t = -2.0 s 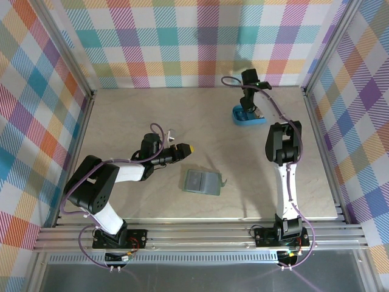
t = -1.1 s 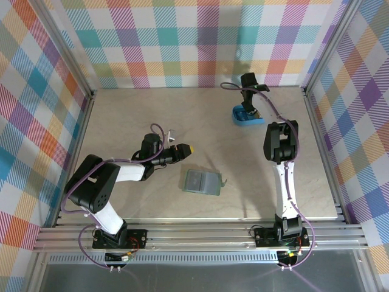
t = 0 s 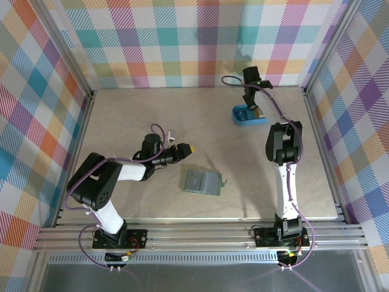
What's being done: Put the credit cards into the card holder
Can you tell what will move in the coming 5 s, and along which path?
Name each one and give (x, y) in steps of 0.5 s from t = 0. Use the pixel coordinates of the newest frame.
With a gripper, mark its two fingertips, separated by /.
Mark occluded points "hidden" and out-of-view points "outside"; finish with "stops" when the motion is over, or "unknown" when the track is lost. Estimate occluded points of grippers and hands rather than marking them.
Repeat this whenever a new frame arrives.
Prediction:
pale pink credit card: (256, 110) (258, 103) (226, 119) (204, 140) (199, 137) (199, 135) (198, 135) (198, 136) (209, 142) (211, 155) (209, 169)
robot's left gripper: (188, 151)/(193, 149) (188, 147)/(193, 144) (180, 131)/(185, 126) (186, 142)/(190, 134) (190, 137)/(190, 137) (192, 135)/(192, 135) (191, 136)/(191, 136) (191, 138)/(191, 138) (186, 149)/(190, 144) (183, 170)/(190, 166) (188, 173)/(193, 170)
robot's right gripper: (259, 100)/(259, 100) (262, 89)/(263, 89) (230, 122)/(231, 122) (207, 145)/(207, 145) (204, 147)/(209, 135) (210, 147)/(216, 144) (205, 141)/(205, 143) (202, 140)/(202, 142) (207, 143)/(207, 143) (223, 174)/(223, 174) (213, 183)/(213, 183)

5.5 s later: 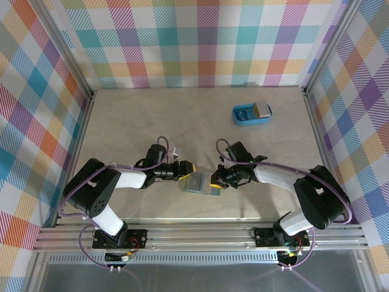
pale pink credit card: (208, 183) (207, 182) (206, 181) (205, 180) (204, 181) (202, 182) (200, 182) (198, 181) stops
robot's right gripper: (211, 184)/(211, 184) (209, 184)/(209, 184) (209, 183)/(209, 183) (208, 181)/(208, 181) (207, 181)/(207, 181) (206, 183)/(207, 183) (205, 184)/(206, 184) (203, 183)/(203, 183) (197, 181)/(197, 181) (198, 179)/(205, 180) (223, 178)/(233, 179)

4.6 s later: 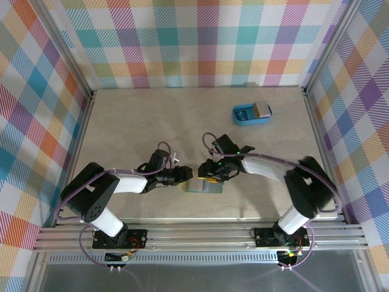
robot's left gripper: (188, 177)/(194, 175) (182, 170)/(189, 167) (180, 177)/(189, 175) (182, 179)/(192, 176) (185, 179)/(194, 176) (188, 174)/(198, 171) (204, 176)/(211, 172) (207, 177)/(214, 173) (207, 175)/(210, 174) (205, 176)/(206, 176) (205, 178)/(206, 178)
robot's right gripper: (200, 177)/(208, 179) (224, 180)/(235, 181) (225, 178)/(229, 178) (231, 179)/(231, 179) (228, 179)/(228, 179) (228, 179)/(228, 179) (227, 179)/(228, 179) (230, 171)/(236, 172) (227, 174)/(234, 176) (227, 175)/(233, 176) (227, 177)/(230, 178)

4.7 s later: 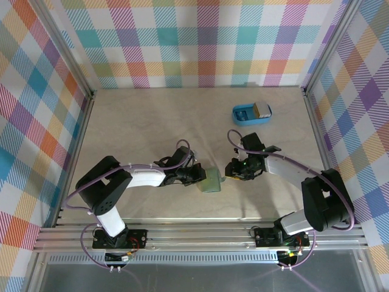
robot's left gripper: (205, 177)/(206, 177) (205, 178)/(206, 178) (205, 178)/(206, 178) (205, 178)/(206, 178) (205, 178)/(206, 178) (205, 178)/(206, 178) (205, 178)/(206, 178) (205, 178)/(206, 178) (190, 162)/(203, 160) (124, 140)/(146, 137) (119, 150)/(140, 147)
robot's right gripper: (227, 176)/(231, 177) (228, 177)/(228, 177) (220, 176)/(221, 176) (217, 177)/(217, 177) (215, 177)/(215, 177) (213, 180)/(213, 180) (212, 181)/(212, 181) (211, 178)/(217, 178) (235, 144)/(251, 148) (258, 141)/(279, 142) (261, 143)/(281, 143)

